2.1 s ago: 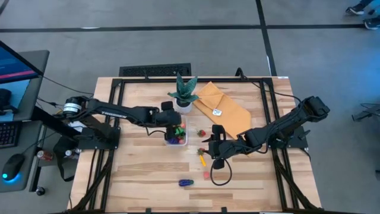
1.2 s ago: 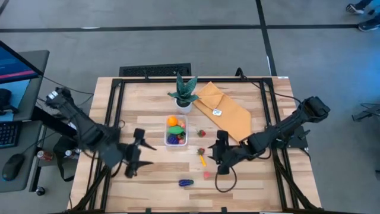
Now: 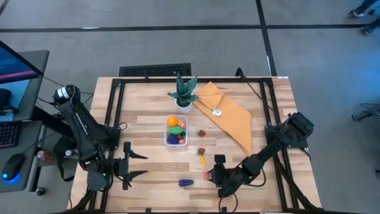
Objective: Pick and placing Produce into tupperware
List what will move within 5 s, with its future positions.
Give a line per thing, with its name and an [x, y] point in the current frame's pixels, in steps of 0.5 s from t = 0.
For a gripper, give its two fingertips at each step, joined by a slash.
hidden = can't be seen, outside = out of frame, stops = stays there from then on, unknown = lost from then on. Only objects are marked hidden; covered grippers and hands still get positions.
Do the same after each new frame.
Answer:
pink toy fruit: [206, 175] [206, 175] [206, 175] [206, 175] [206, 175] [206, 175] [206, 175] [206, 174] [203, 172] [198, 165] [193, 147]
robot's right gripper: [208, 179]/[207, 173] [207, 178]/[207, 172] [207, 178]/[207, 168] [205, 178]/[206, 167] [205, 179]/[205, 168] [203, 180]/[203, 169] [204, 180]/[203, 170] [204, 177]/[204, 172] [200, 175]/[199, 170] [197, 167]/[196, 162] [190, 149]/[190, 144]

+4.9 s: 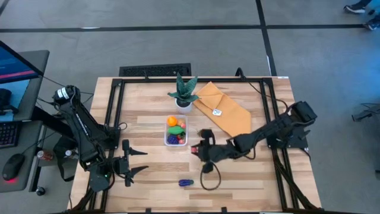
pink toy fruit: [194, 150] [189, 138] [185, 134] [183, 132] [183, 131] [182, 132] [182, 134] [182, 137] stops
robot's left gripper: [148, 154]/[149, 166] [148, 152]/[149, 163] [150, 148]/[152, 159] [152, 142]/[155, 153] [153, 142]/[155, 153] [153, 142]/[155, 152] [153, 142]/[155, 152] [153, 142]/[155, 152] [154, 147]/[155, 158] [165, 160]/[164, 170] [181, 171]/[178, 182]
robot's right gripper: [191, 152]/[191, 147] [186, 140]/[187, 135] [181, 138]/[182, 133] [179, 133]/[181, 129] [180, 132]/[181, 128] [178, 133]/[180, 130] [178, 135]/[179, 131] [177, 138]/[179, 131] [180, 145]/[181, 136] [196, 156]/[196, 147] [210, 152]/[212, 144]

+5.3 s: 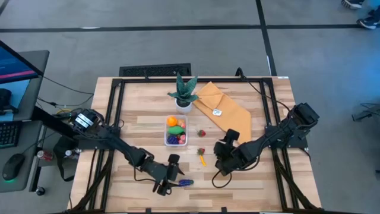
purple toy eggplant: [186, 182] [186, 182] [186, 182] [186, 182] [186, 182] [186, 182] [189, 186] [188, 191] stops
robot's left gripper: [184, 175]/[181, 185] [185, 176]/[182, 187] [183, 177]/[182, 188] [179, 174]/[179, 184] [180, 178]/[180, 189] [181, 178]/[181, 188] [184, 181]/[183, 191] [186, 183]/[184, 194] [189, 183]/[186, 194] stops

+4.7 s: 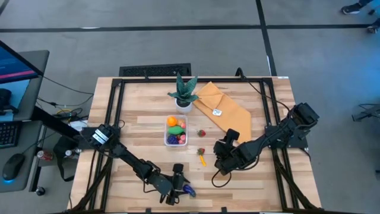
purple toy eggplant: [189, 190] [189, 189] [190, 188] [188, 171] [180, 141] [176, 126] hidden hidden [175, 127] stops
robot's left gripper: [190, 183]/[188, 193] [190, 184]/[188, 191] [190, 183]/[189, 190] [190, 167]/[189, 174] [177, 134]/[178, 140] [174, 119]/[175, 125] [173, 117]/[176, 125] [173, 117]/[176, 125] [167, 115]/[170, 123] [154, 122]/[158, 130] [145, 134]/[150, 142]
robot's right gripper: [216, 148]/[219, 140] [216, 148]/[219, 140] [216, 148]/[219, 140] [216, 148]/[219, 140] [216, 148]/[219, 140] [216, 148]/[219, 140] [216, 148]/[219, 140] [216, 148]/[219, 140] [216, 149]/[219, 141] [215, 149]/[218, 141] [209, 153]/[211, 145]

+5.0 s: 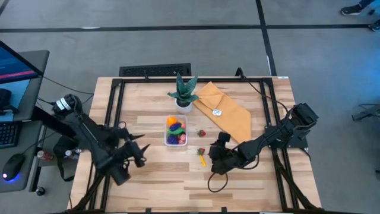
robot's right gripper: [208, 153]/[210, 145] [206, 153]/[207, 145] [203, 155]/[204, 147] [201, 155]/[202, 146] [199, 154]/[200, 146] [199, 153]/[200, 146] [199, 152]/[199, 147] [198, 152]/[199, 147] [198, 152]/[199, 147] [198, 152]/[198, 147] [193, 151]/[193, 146]

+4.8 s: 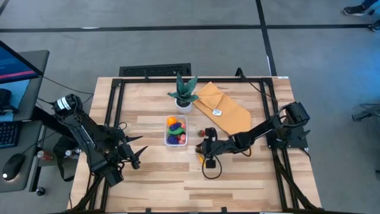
red toy strawberry: [199, 149] [191, 145] [182, 136] [181, 136] [180, 136] stops
robot's right gripper: [196, 151]/[196, 147] [187, 147]/[187, 143] [181, 138]/[181, 134] [181, 138]/[181, 133] [179, 138]/[179, 133] [176, 137]/[176, 133] [176, 136]/[176, 131] [175, 134]/[175, 130] [174, 135]/[174, 131] [174, 139]/[175, 132] [176, 141]/[176, 131]

